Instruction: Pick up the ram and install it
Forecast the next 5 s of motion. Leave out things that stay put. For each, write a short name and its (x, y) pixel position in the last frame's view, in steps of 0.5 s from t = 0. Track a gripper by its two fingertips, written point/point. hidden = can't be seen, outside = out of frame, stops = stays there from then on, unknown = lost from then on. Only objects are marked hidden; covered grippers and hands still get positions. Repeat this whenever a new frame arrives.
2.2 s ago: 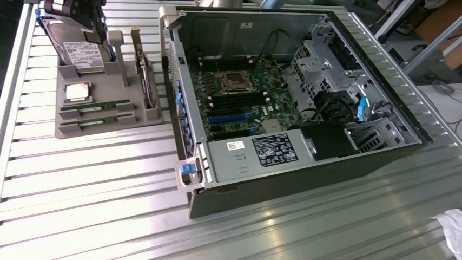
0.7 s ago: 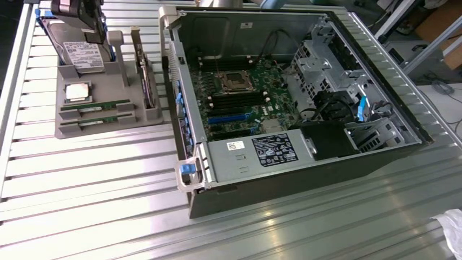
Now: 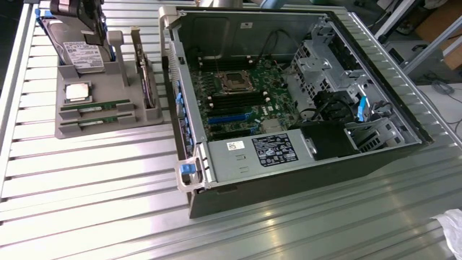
gripper: (96, 75)/(95, 77) (101, 70)/(89, 82) (102, 73)/(90, 85) (101, 74)/(92, 86) (101, 74)/(92, 87) (99, 75)/(94, 88) (99, 76)/(94, 88) (99, 77)/(95, 90) stops

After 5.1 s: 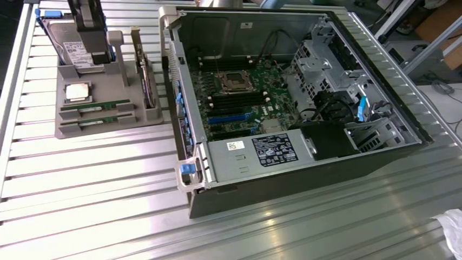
gripper: (100, 80)/(96, 93) (101, 81)/(96, 94) (101, 82)/(97, 95) (101, 83)/(97, 96) (102, 84)/(97, 96) (102, 85)/(98, 97) (102, 86)/(98, 98) (102, 86)/(99, 99) (103, 87)/(99, 100) stops

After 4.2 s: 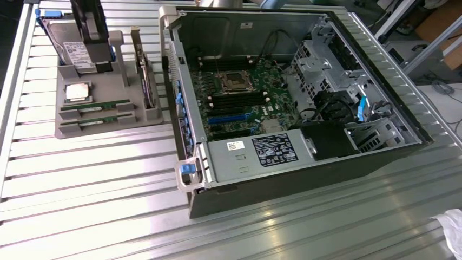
gripper: (103, 88)/(99, 100) (103, 89)/(100, 102) (103, 91)/(100, 104) (103, 96)/(99, 109) (104, 98)/(99, 111) (105, 100)/(99, 113) (105, 101)/(100, 113) (105, 101)/(100, 114) stops

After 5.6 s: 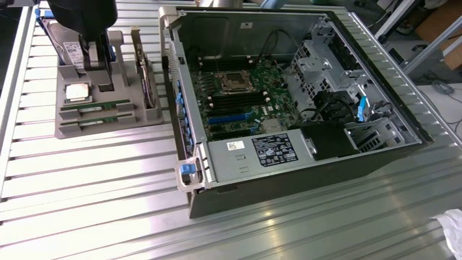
gripper: (107, 106)/(101, 119) (107, 107)/(102, 120) (108, 108)/(102, 121) (108, 110)/(103, 123) (109, 111)/(103, 124) (109, 112)/(104, 125) (110, 113)/(105, 126) (110, 115)/(105, 128) (111, 116)/(106, 129) stops

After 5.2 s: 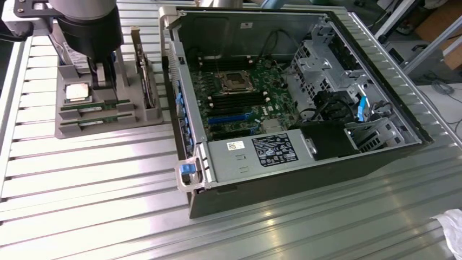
gripper: (112, 119)/(107, 132) (112, 120)/(107, 133) (113, 121)/(108, 134) (113, 122)/(108, 135) (113, 123)/(108, 136) (114, 124)/(109, 137) (114, 125)/(109, 138) (114, 126)/(110, 139) (115, 127)/(110, 140) (111, 128)/(106, 141) (104, 129)/(99, 142)

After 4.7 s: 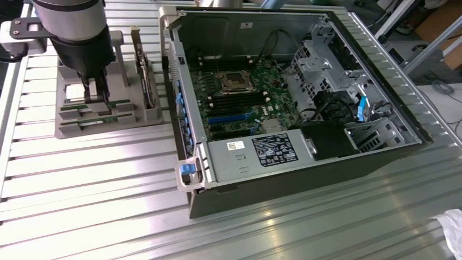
gripper: (108, 128)/(103, 141) (102, 129)/(97, 142) (100, 130)/(95, 143) (100, 131)/(95, 144) (101, 131)/(96, 144) (101, 133)/(96, 146) (101, 135)/(96, 148) (102, 137)/(97, 150) stops

